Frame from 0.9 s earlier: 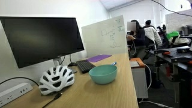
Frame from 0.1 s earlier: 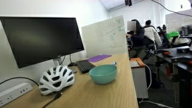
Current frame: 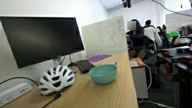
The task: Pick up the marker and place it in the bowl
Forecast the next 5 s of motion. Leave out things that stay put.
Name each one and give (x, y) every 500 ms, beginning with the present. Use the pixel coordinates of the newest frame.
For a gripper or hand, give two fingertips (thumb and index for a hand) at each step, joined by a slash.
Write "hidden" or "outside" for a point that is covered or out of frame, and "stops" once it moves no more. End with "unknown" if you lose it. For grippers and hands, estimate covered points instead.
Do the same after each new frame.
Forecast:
white marker with blue cap: (111, 64) (111, 64) (111, 64) (111, 64) (111, 64) (111, 64) (111, 64) (111, 64) (111, 63) (105, 54) (107, 55)
robot gripper: (125, 7)/(129, 8) (117, 27)/(125, 25) (113, 36)/(123, 33) (111, 38)/(122, 35) (109, 47)/(120, 44) (107, 58)/(117, 56) (106, 64)/(114, 63) (109, 65)/(113, 64) (110, 64)/(112, 63) (104, 55)/(107, 55) (106, 57)/(110, 56)
human hand on the left: outside outside (129, 47)/(129, 49) (132, 43)/(131, 44) outside outside (137, 35)/(137, 35) (136, 43)/(137, 44) (132, 40)/(131, 42) (143, 29)/(142, 30) (147, 28)/(146, 29)
human hand on the right: (127, 35)/(126, 36) outside outside (134, 41)/(133, 43) (141, 41)/(140, 43) (145, 43)/(145, 45) (144, 47)/(143, 49) (143, 47)/(142, 49) (139, 39)/(137, 41) (150, 37)/(149, 39) (150, 44)/(150, 46)

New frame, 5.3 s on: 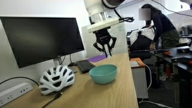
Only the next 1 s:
white marker with blue cap: (109, 55) (104, 65) (100, 76)
robot gripper: (107, 58)/(111, 56) (99, 56)/(109, 54) (92, 55)/(106, 52)
human hand on the left: (149, 27)/(148, 29) (140, 38)/(139, 39) (131, 49)/(129, 50)
human hand on the right: (150, 48)/(150, 50) (148, 50)/(148, 52) (146, 52)/(146, 54)

